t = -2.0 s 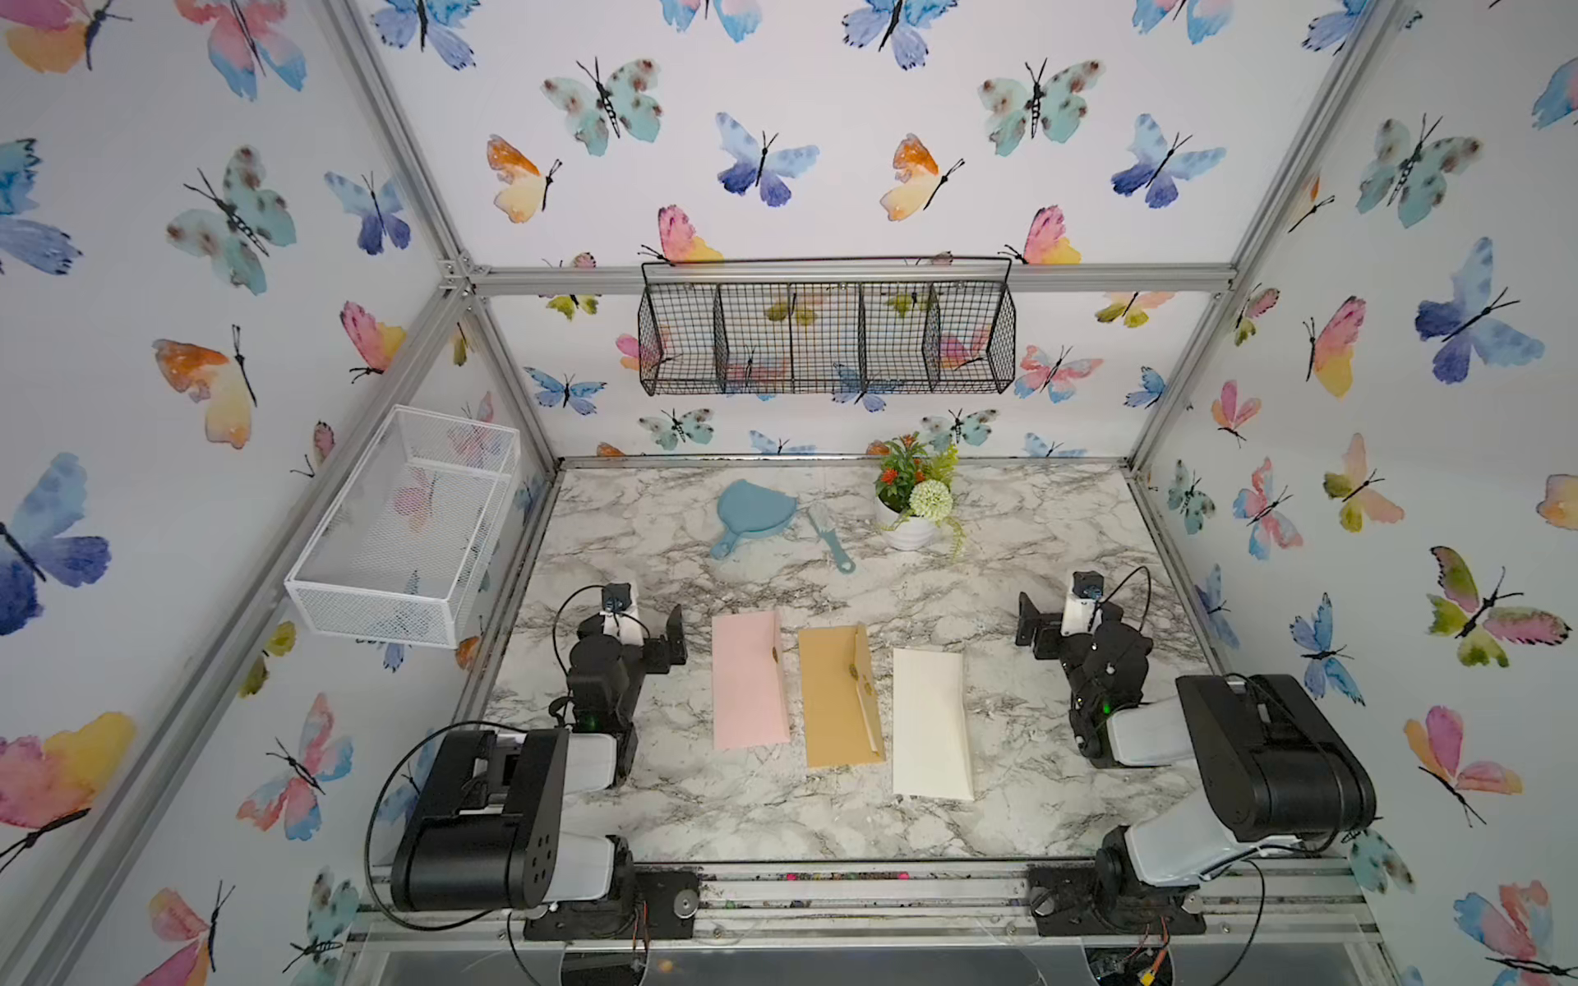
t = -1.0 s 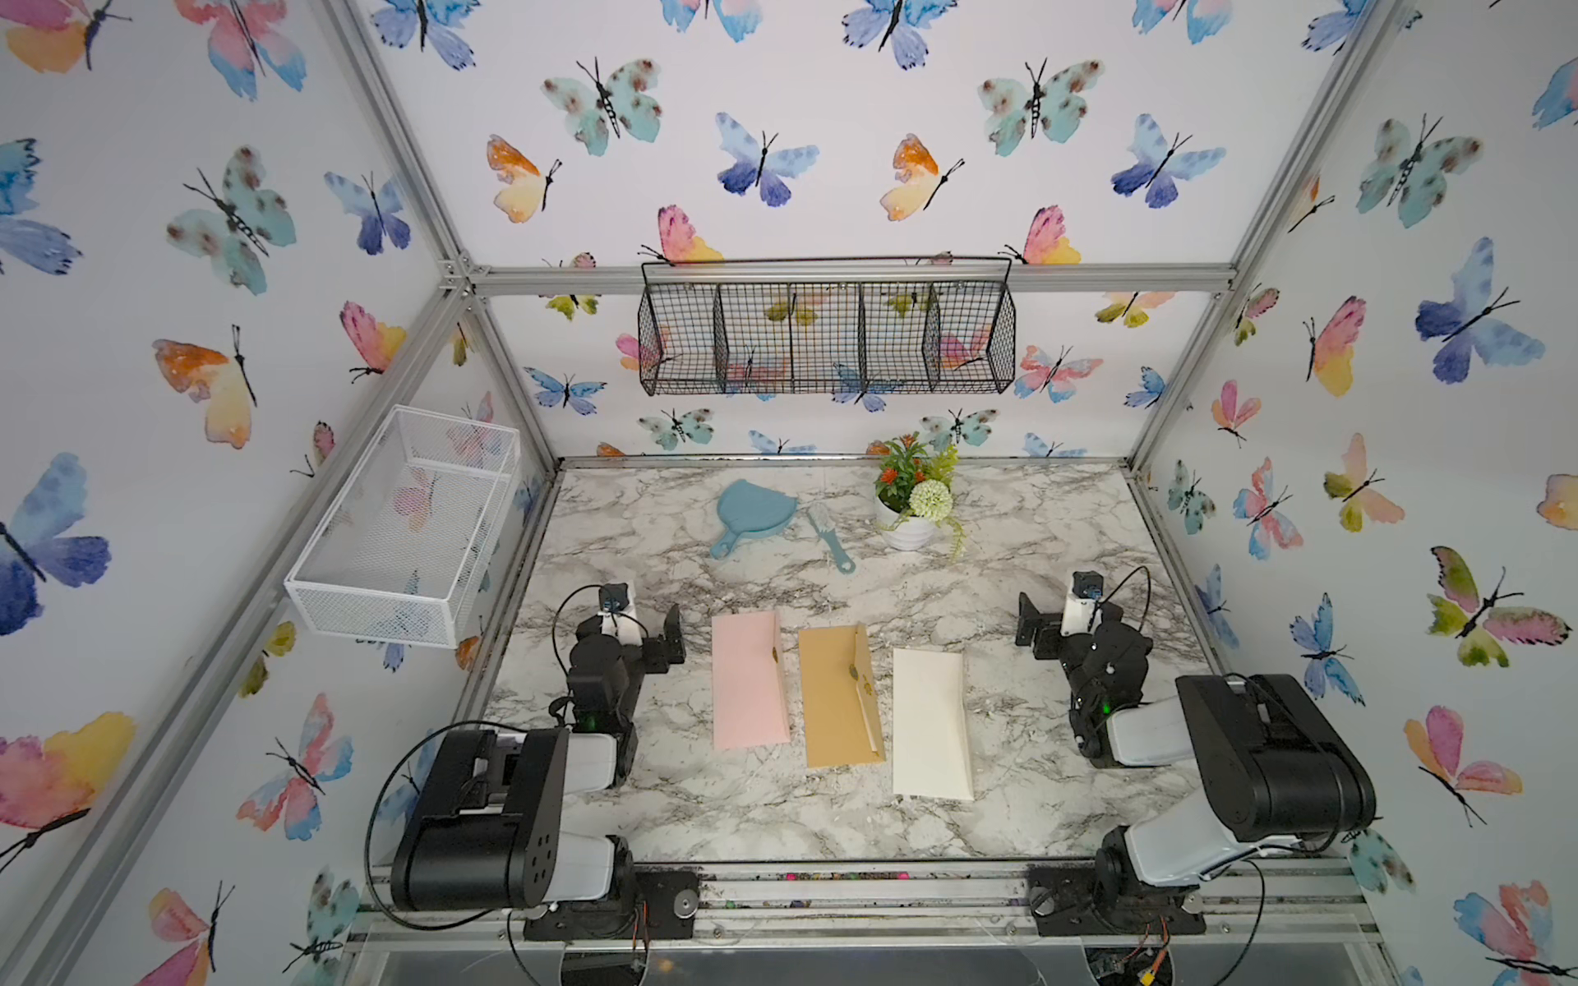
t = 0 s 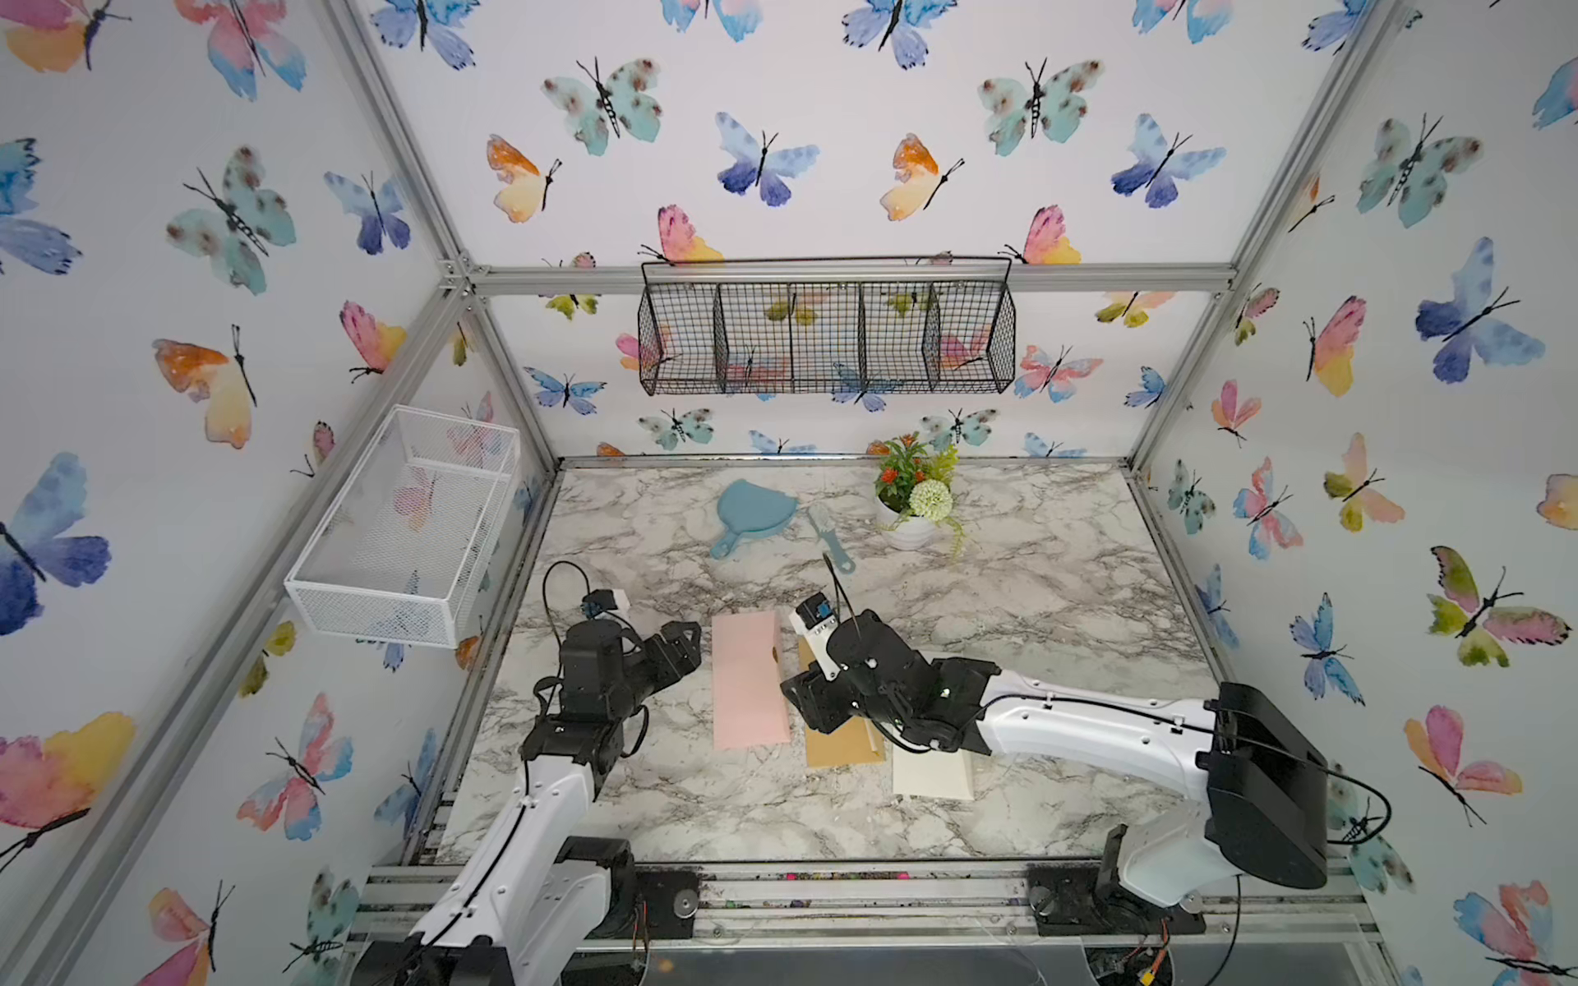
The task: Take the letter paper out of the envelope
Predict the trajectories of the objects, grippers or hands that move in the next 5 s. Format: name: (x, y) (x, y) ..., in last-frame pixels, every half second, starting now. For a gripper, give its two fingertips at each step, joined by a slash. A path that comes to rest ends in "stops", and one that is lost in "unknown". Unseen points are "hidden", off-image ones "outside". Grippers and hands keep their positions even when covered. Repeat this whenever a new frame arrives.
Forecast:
brown envelope: (841, 695) (841, 695) (841, 695) (841, 695) (841, 695) (847, 668) (854, 641) (891, 628) (942, 617) (994, 606) (1027, 599)
white envelope: (932, 722) (932, 722) (932, 722) (932, 722) (932, 722) (948, 726) (952, 727) (962, 723) (980, 723) (1001, 724) (1013, 725)
robot's left gripper: (656, 649)/(699, 628) (664, 677)/(706, 653) (669, 679)/(709, 654) (673, 679)/(712, 654) (675, 674)/(712, 649) stops
robot's right gripper: (783, 685)/(812, 666) (755, 709)/(783, 694) (787, 714)/(815, 700) (853, 740)/(884, 730) (871, 730)/(889, 724) (874, 700)/(881, 698) (878, 668)/(881, 667) (916, 653)/(918, 653) (968, 655)/(970, 655) (1022, 632)/(1025, 632) (983, 603)/(1027, 608)

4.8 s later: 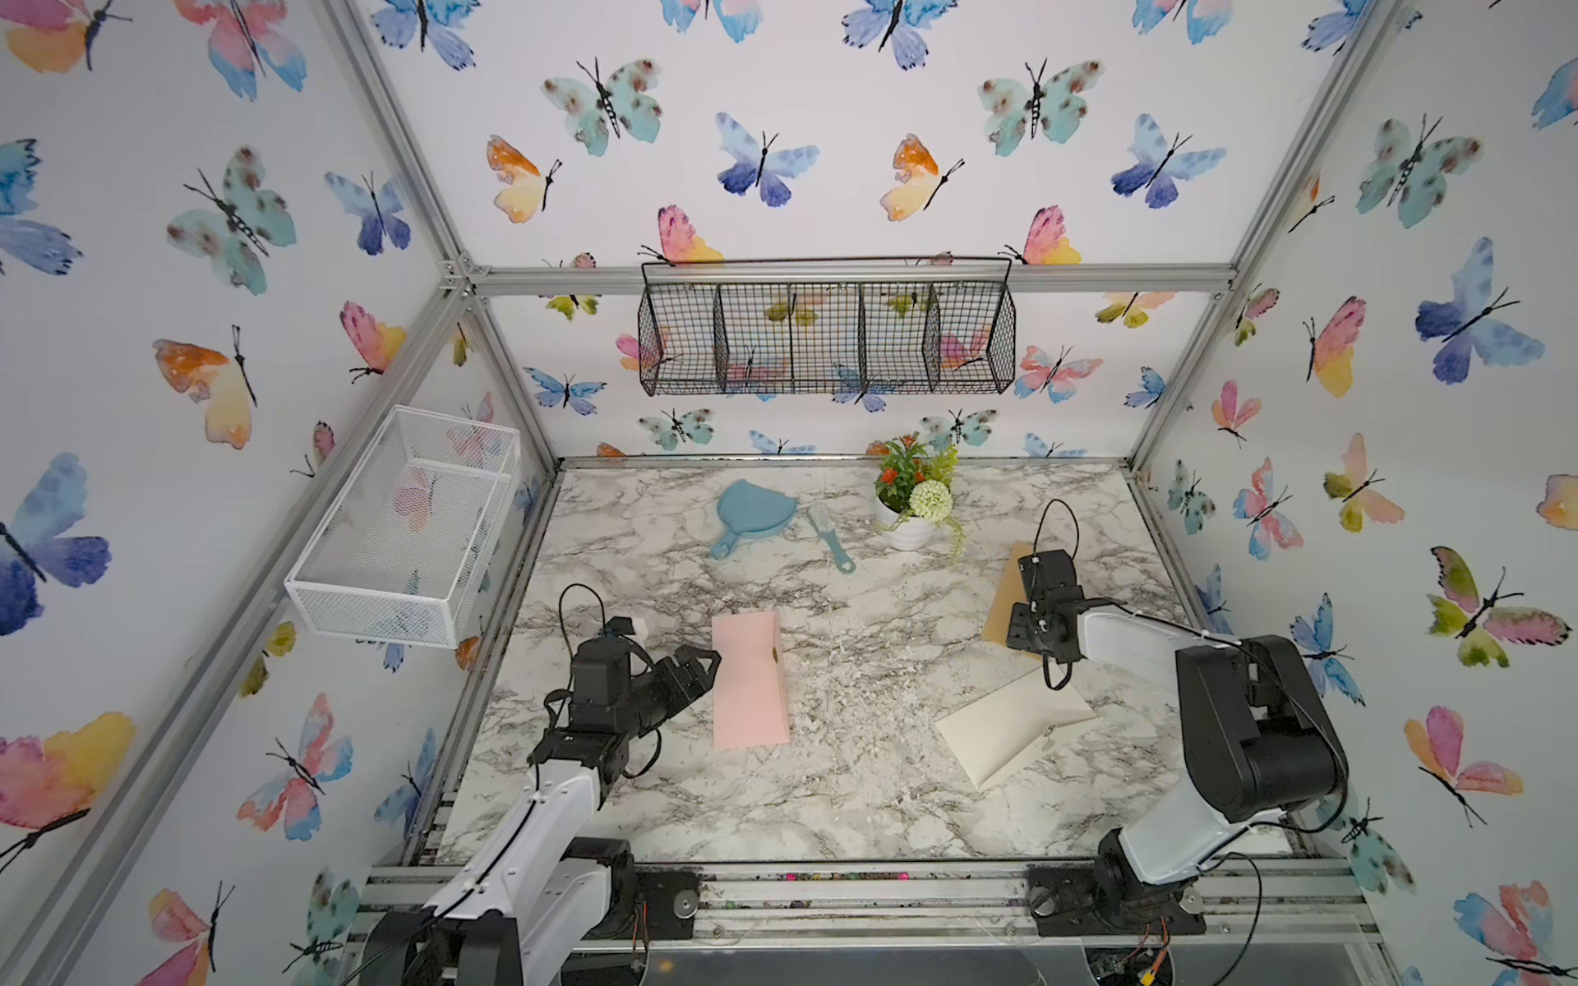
pink envelope: (750, 678) (750, 678) (750, 678) (755, 674) (770, 653) (777, 642) (772, 646) (771, 650) (777, 647) stops
robot's left gripper: (685, 682)/(720, 656) (690, 670)/(723, 646) (693, 665)/(726, 640) (693, 664)/(725, 641) (711, 667)/(740, 647) (722, 669)/(747, 651) (731, 656)/(751, 641) (738, 656)/(750, 646) (747, 649)/(748, 649) stops
robot's right gripper: (1019, 628)/(1053, 635) (845, 661)/(887, 649) (763, 715)/(807, 694) (790, 687)/(798, 684) (830, 642)/(832, 641) (828, 647)/(829, 646) (823, 662)/(824, 661) (825, 664)/(826, 663) (849, 661)/(850, 661) (843, 679)/(843, 679) (857, 690)/(860, 683)

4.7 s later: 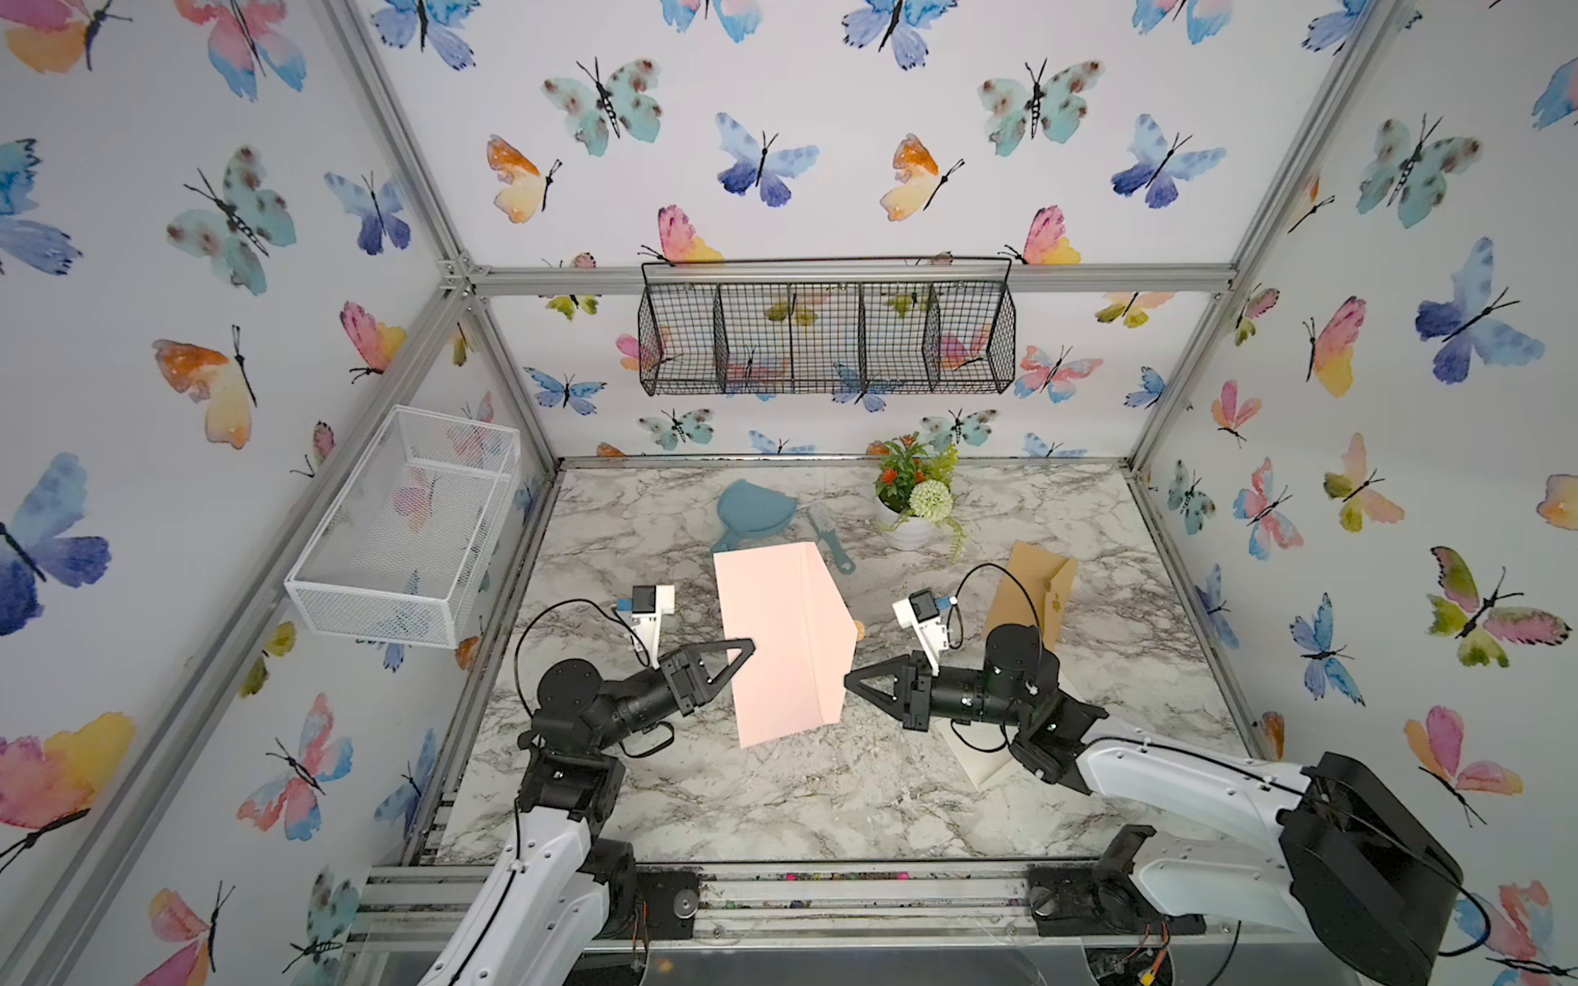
pink envelope: (784, 643) (791, 646) (799, 648) (809, 646) (811, 641) (815, 641) (820, 643) (824, 648) (827, 653) (831, 659) (835, 664)
robot's left gripper: (752, 643)/(752, 643) (748, 633)/(748, 633) (771, 649)/(771, 649) (783, 648)/(784, 648) (784, 646)/(785, 647) (788, 647)/(788, 648) (788, 647)/(789, 648) (789, 652)/(789, 652) (789, 653)/(789, 654) stops
robot's right gripper: (845, 682)/(846, 681) (876, 676)/(880, 664) (800, 699)/(807, 687) (813, 674)/(825, 660) (845, 658)/(858, 647) (836, 668)/(844, 653) (839, 670)/(842, 660) (846, 664)/(847, 658) (851, 661)/(851, 660) (858, 670)/(858, 669) (862, 673)/(862, 672)

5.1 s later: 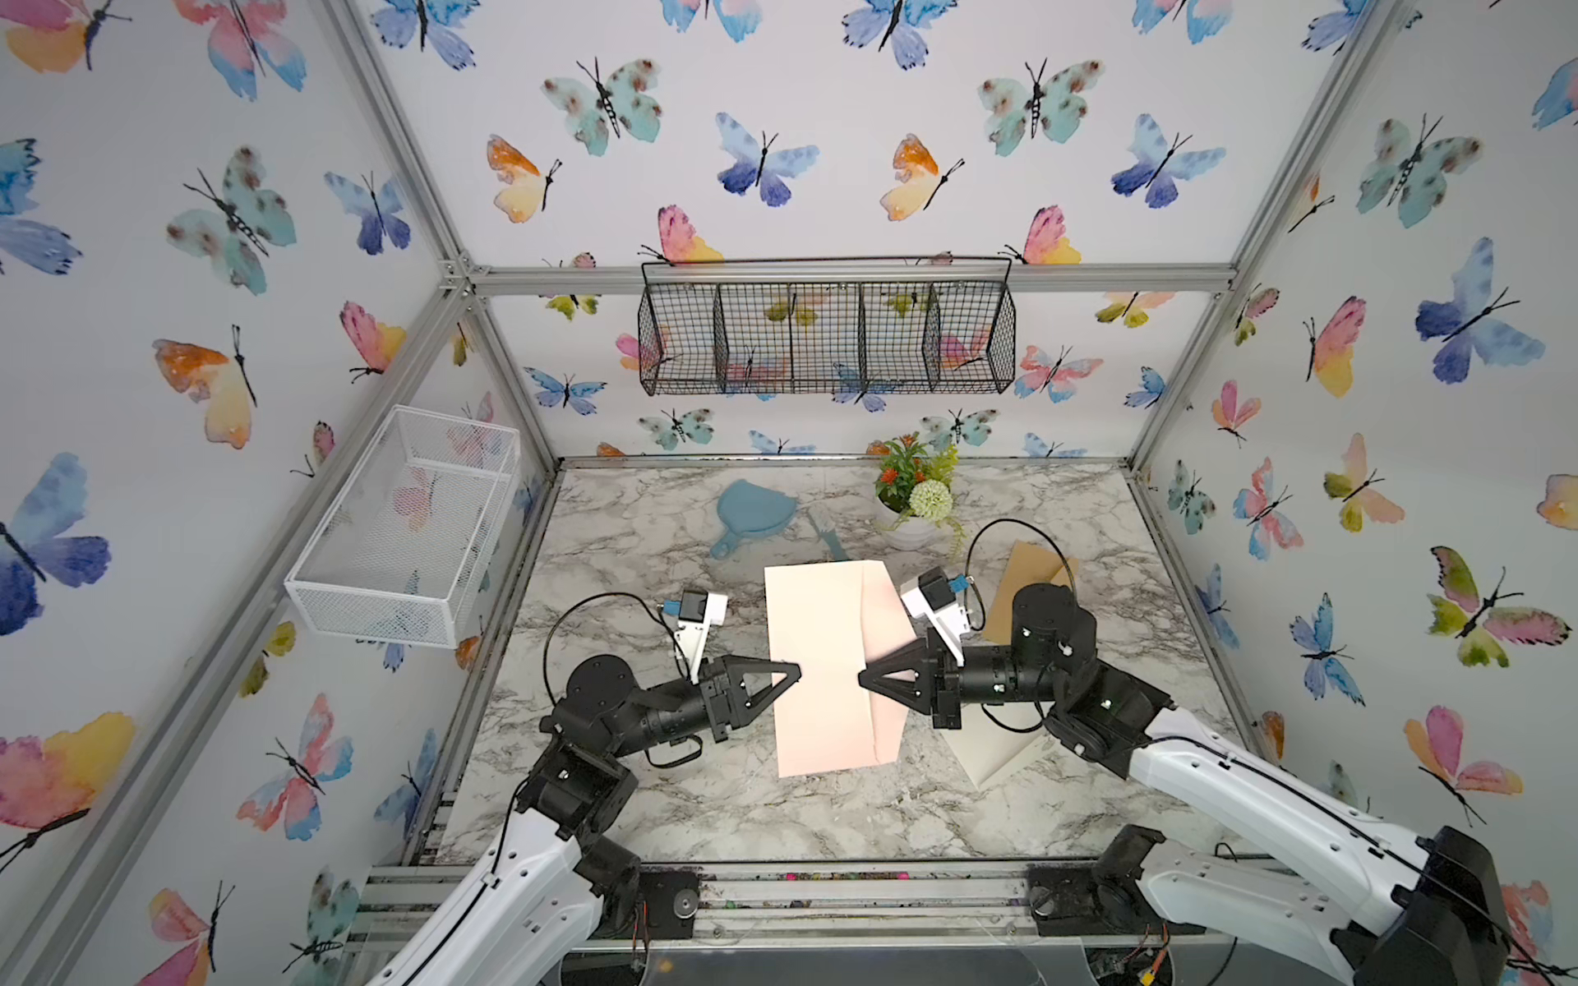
robot's right gripper: (864, 673)/(864, 672) (870, 675)/(870, 674) (898, 656)/(899, 655) (884, 661)/(886, 653) (863, 642)/(867, 630) (853, 637)/(853, 626) (850, 641)/(851, 633) (849, 643)/(849, 642) (864, 655)/(864, 654) stops

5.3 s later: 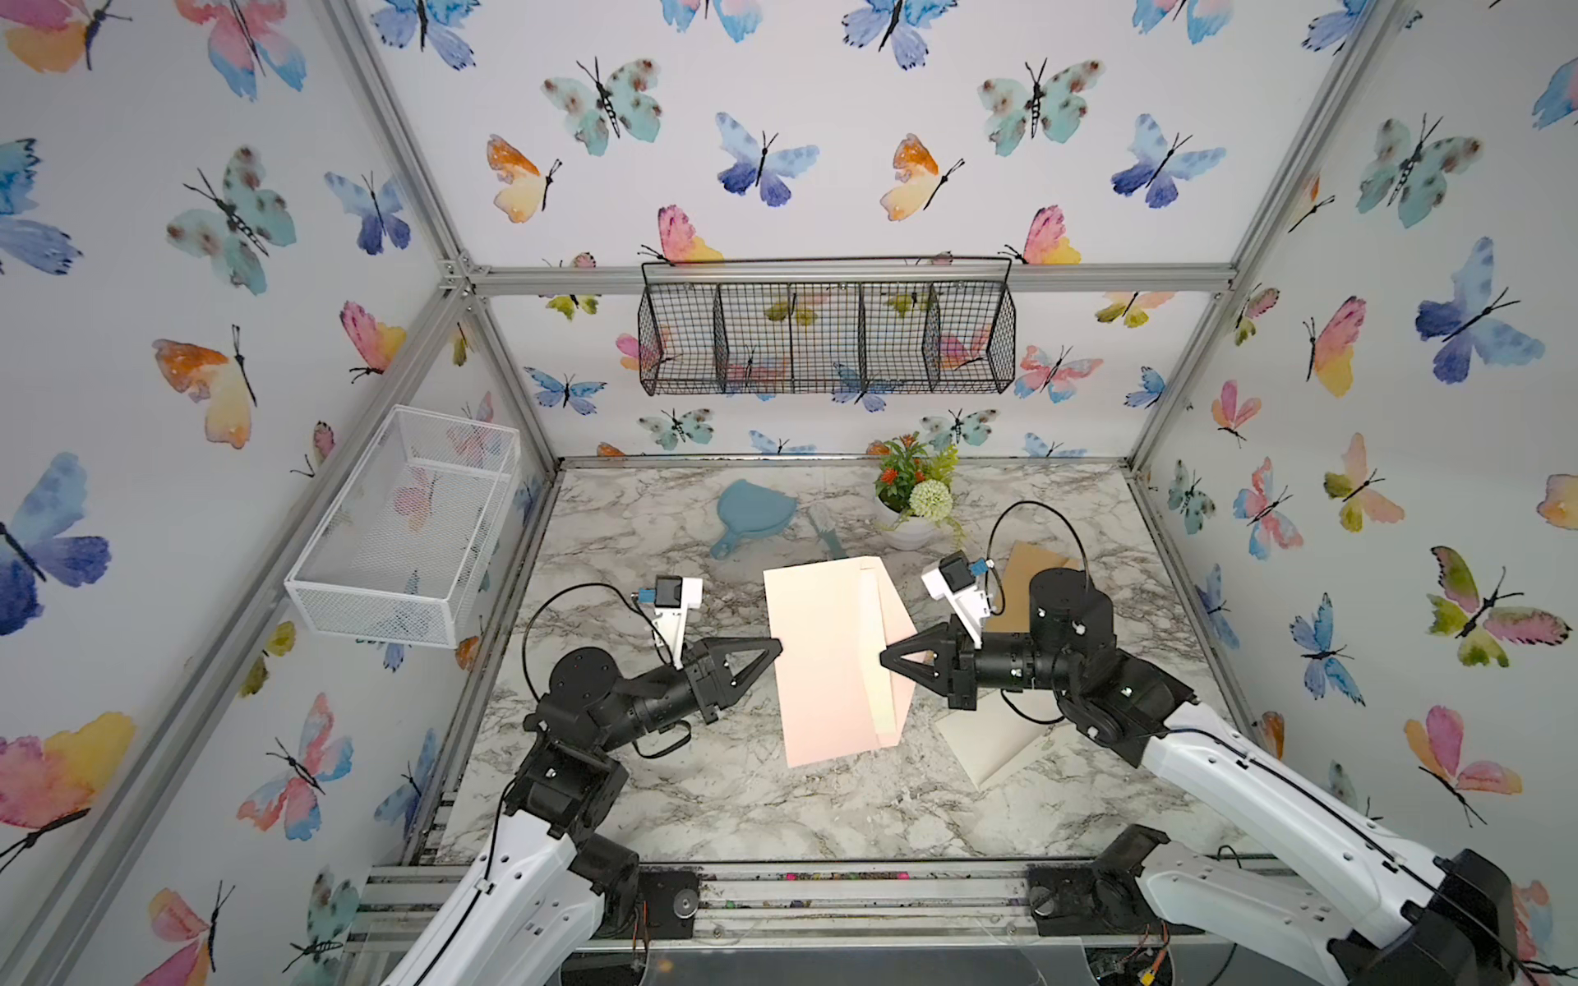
pink envelope: (838, 661) (792, 638) (725, 648) (729, 674) stops
cream letter paper: (843, 658) (870, 641) (878, 656) (864, 658) (854, 668) (832, 670) (819, 663) (812, 651) (804, 638) (809, 636) (821, 636)
robot's left gripper: (777, 642)/(777, 642) (735, 623)/(735, 623) (685, 644)/(686, 643) (664, 670)/(679, 659) (667, 649)/(689, 634) (739, 640)/(748, 649) (779, 656)/(778, 675) (791, 666)/(791, 678) (794, 647)/(795, 648) stops
robot's right gripper: (882, 657)/(883, 655) (905, 657)/(906, 656) (911, 662)/(912, 661) (897, 660)/(897, 659) (889, 676)/(889, 675) (871, 670)/(871, 669) (864, 665)/(864, 664) (863, 663)/(862, 662) (860, 646)/(864, 629) (810, 662)/(840, 643) (845, 638)/(858, 634)

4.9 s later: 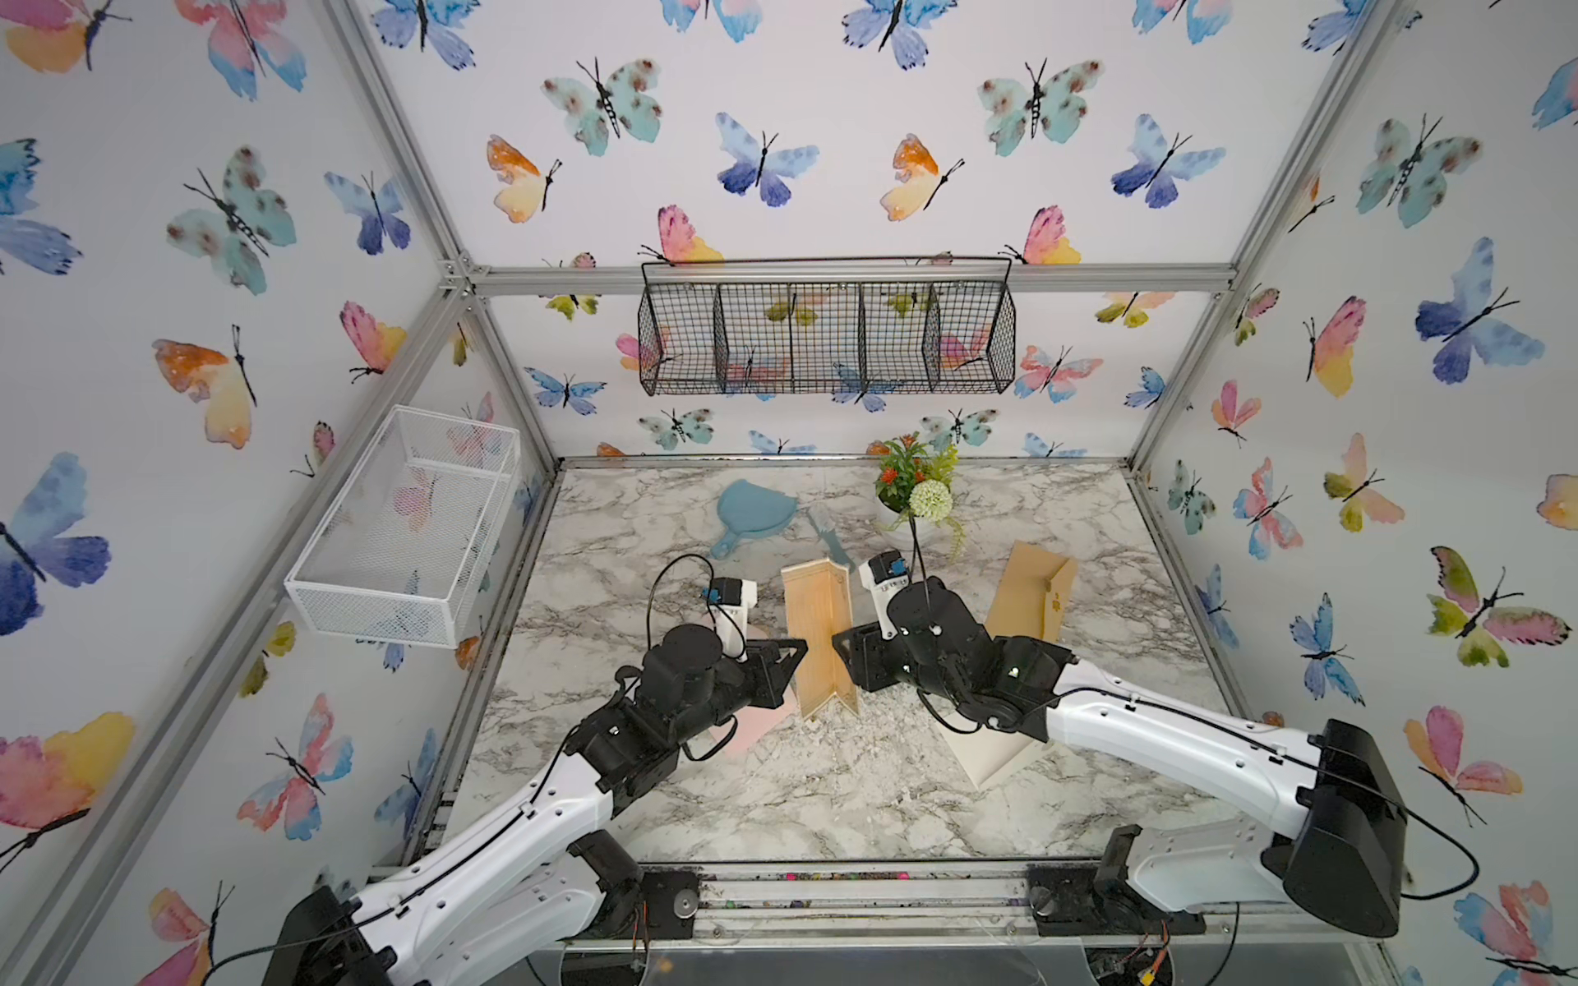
pink envelope: (735, 680) (735, 680) (735, 680) (733, 679) (725, 672) (718, 666) (684, 654) (650, 643) stops
cream letter paper: (819, 636) (831, 638) (843, 658) (850, 671) (836, 661) (821, 651) (793, 650) (765, 649) stops
robot's left gripper: (804, 646)/(805, 646) (779, 646)/(780, 646) (751, 647)/(782, 644) (742, 654)/(771, 649) (770, 662)/(793, 661) (768, 657)/(791, 657) (757, 657)/(782, 657) (756, 658)/(780, 659) (758, 667)/(782, 667) (763, 684)/(774, 682) (751, 691)/(761, 688)
robot's right gripper: (834, 639)/(862, 631) (876, 632)/(877, 632) (884, 646)/(885, 646) (877, 669)/(878, 669) (866, 665)/(875, 664) (836, 655)/(838, 655) (778, 654)/(781, 654) (757, 645)/(791, 643) (792, 639)/(804, 638) (808, 644)/(809, 644) (812, 653)/(824, 651)

